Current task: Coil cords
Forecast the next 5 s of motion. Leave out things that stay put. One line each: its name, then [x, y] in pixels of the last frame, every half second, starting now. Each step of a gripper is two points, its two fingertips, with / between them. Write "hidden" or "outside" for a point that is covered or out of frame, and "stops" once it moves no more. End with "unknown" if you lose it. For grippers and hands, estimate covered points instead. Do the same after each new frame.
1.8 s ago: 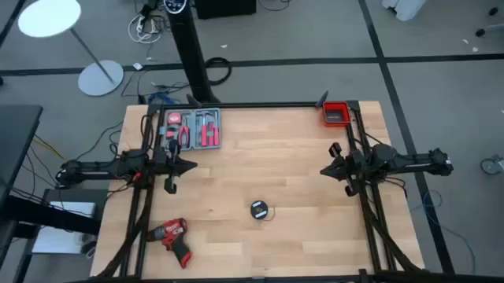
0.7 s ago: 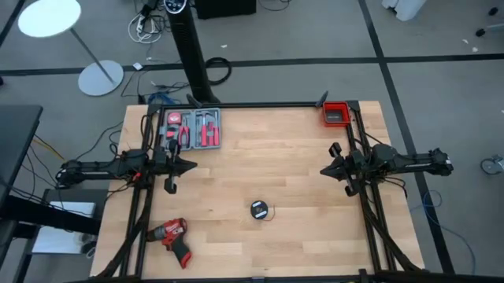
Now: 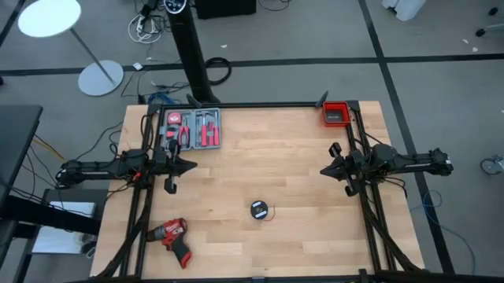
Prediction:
robot's left gripper: [198, 166]/[198, 166] [198, 166]/[198, 166] [198, 166]/[198, 166] [198, 166]/[198, 166] [197, 165]/[197, 165] [192, 152]/[192, 152] [205, 152]/[205, 152] [221, 157]/[221, 157] [224, 157]/[224, 157] [225, 165]/[225, 165] [236, 176]/[236, 176]
robot's right gripper: [320, 172]/[320, 172] [319, 169]/[319, 169] [324, 167]/[323, 167] [324, 160]/[324, 159] [318, 159]/[318, 159] [308, 162]/[308, 162] [296, 167]/[296, 166] [279, 184]/[278, 180] [273, 201]/[270, 192] [270, 213]/[266, 202] [270, 214]/[267, 204]

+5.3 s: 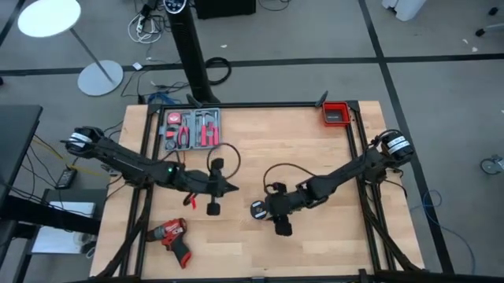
black spool of red wire: [259, 210] [259, 210] [259, 210] [259, 210] [259, 210] [258, 210] [257, 208] [256, 207] [256, 204] [256, 202] [256, 195]
thin red wire: [271, 215] [271, 215] [271, 215] [271, 215] [271, 216] [269, 218] [266, 219] [263, 220] [259, 221] [254, 220] [253, 214]
robot's left gripper: [239, 190]/[239, 190] [237, 205]/[237, 205] [237, 204]/[237, 204] [238, 202]/[238, 202] [238, 203]/[238, 203] [239, 203]/[239, 203] [240, 203]/[240, 203] [239, 203]/[239, 203] [240, 204]/[240, 204] [240, 204]/[240, 204] [241, 198]/[241, 198]
robot's right gripper: [267, 219]/[267, 209] [266, 214]/[269, 206] [271, 209]/[270, 199] [271, 206]/[267, 198] [273, 208]/[269, 202] [267, 213]/[263, 208] [265, 215]/[261, 210] [262, 212]/[261, 211] [260, 206]/[260, 206] [260, 203]/[260, 203] [258, 198]/[258, 198]

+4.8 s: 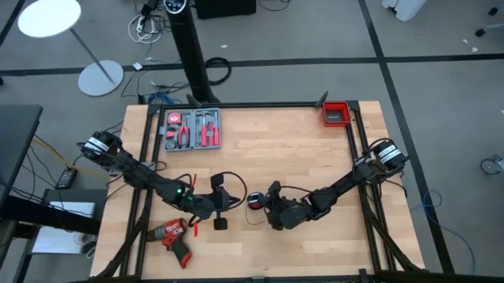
black spool of red wire: [256, 200] [257, 188] [257, 176] [255, 155] [252, 145] [250, 133] [249, 132] [248, 132] [251, 134] [256, 138] [261, 142]
thin red wire: [251, 220] [256, 206] [262, 191] [252, 178] [253, 170] [252, 157] [250, 155] [248, 153] [248, 153] [246, 151] [244, 150]
robot's left gripper: [240, 200]/[240, 200] [240, 191]/[240, 191] [241, 185]/[241, 185] [247, 181]/[247, 181] [246, 161]/[249, 166] [247, 150]/[250, 156] [246, 144]/[250, 150] [249, 149]/[249, 150] [253, 154]/[253, 154] [247, 150]/[247, 150] [238, 143]/[238, 143]
robot's right gripper: [258, 200]/[258, 200] [260, 192]/[260, 192] [263, 174]/[263, 174] [263, 153]/[263, 153] [261, 143]/[261, 143] [258, 132]/[258, 132] [256, 131]/[256, 131] [255, 131]/[255, 131] [258, 131]/[258, 131] [262, 137]/[262, 137] [273, 136]/[273, 136]

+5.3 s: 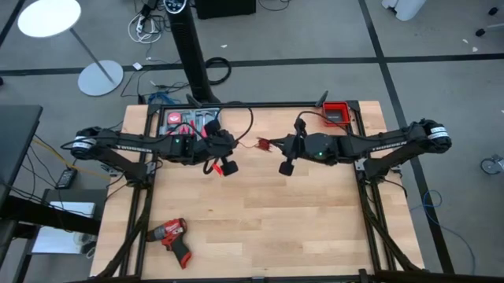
black spool of red wire: [263, 145] [261, 134] [265, 127] [270, 121] [275, 116] [278, 129] [281, 148] [285, 148] [289, 136] [293, 124] [295, 138]
thin red wire: [243, 149] [247, 155] [251, 154] [254, 150] [257, 147] [253, 147] [247, 148] [247, 152] [252, 158] [257, 163] [252, 153]
robot's left gripper: [239, 143]/[239, 143] [240, 154]/[240, 154] [250, 169]/[250, 169] [231, 150]/[231, 150] [237, 168]/[237, 168] [244, 183]/[244, 183] [235, 151]/[235, 151] [228, 150]/[228, 150] [242, 181]/[242, 181] [240, 190]/[240, 190] [226, 148]/[226, 149]
robot's right gripper: [270, 142]/[270, 142] [267, 132]/[267, 132] [270, 132]/[270, 132] [273, 141]/[273, 141] [281, 117]/[281, 117] [291, 118]/[291, 118] [290, 140]/[290, 140] [280, 153]/[280, 153] [291, 109]/[291, 109] [298, 118]/[298, 118] [301, 136]/[301, 136]

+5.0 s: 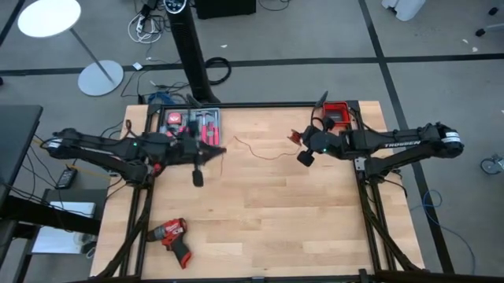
black spool of red wire: [295, 138] [289, 154] [278, 125] [287, 107] [293, 134] [293, 155] [281, 167] [290, 160] [299, 154] [307, 154] [313, 179]
thin red wire: [252, 153] [241, 145] [250, 156] [271, 179] [255, 177] [252, 170] [256, 164] [258, 166] stops
robot's left gripper: [226, 148]/[226, 149] [217, 136]/[217, 136] [232, 166]/[232, 166] [238, 206]/[238, 206] [231, 189]/[231, 189] [232, 148]/[232, 148] [234, 156]/[234, 156] [235, 195]/[235, 195] [231, 187]/[231, 187] [233, 151]/[233, 151] [224, 132]/[224, 132]
robot's right gripper: [301, 136]/[301, 136] [293, 150]/[293, 150] [287, 123]/[287, 123] [294, 108]/[294, 108] [298, 134]/[298, 134] [302, 160]/[302, 160] [283, 155]/[283, 155] [301, 110]/[302, 110] [306, 125]/[306, 125] [312, 151]/[312, 151] [317, 178]/[317, 178]

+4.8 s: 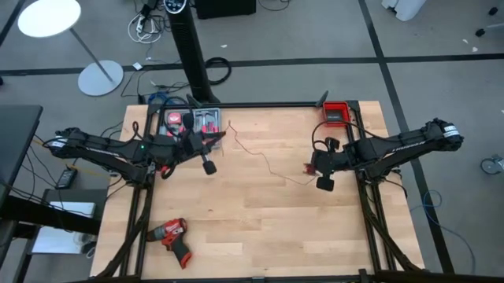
black spool of red wire: [310, 169] [317, 193] [329, 199] [286, 168] [266, 135] [259, 127] [257, 127] [259, 125] [266, 130] [268, 143] [272, 130]
thin red wire: [261, 160] [262, 175] [265, 180] [264, 175] [257, 174] [252, 176] [252, 177] [252, 175] [251, 173] [249, 166] [249, 168]
robot's left gripper: [226, 133]/[226, 133] [222, 136]/[222, 136] [222, 139]/[222, 139] [229, 151]/[230, 154] [241, 152]/[244, 162] [250, 148]/[254, 157] [249, 145]/[253, 154] [254, 158]/[254, 158] [251, 165]/[251, 165] [230, 147]/[230, 147] [236, 165]/[236, 165]
robot's right gripper: [314, 166]/[314, 166] [321, 188]/[321, 188] [329, 193]/[329, 193] [286, 158]/[286, 158] [273, 127]/[273, 127] [264, 127]/[264, 127] [266, 124]/[266, 124] [267, 123]/[267, 123] [274, 129]/[274, 129] [274, 142]/[274, 142] [284, 125]/[284, 125]

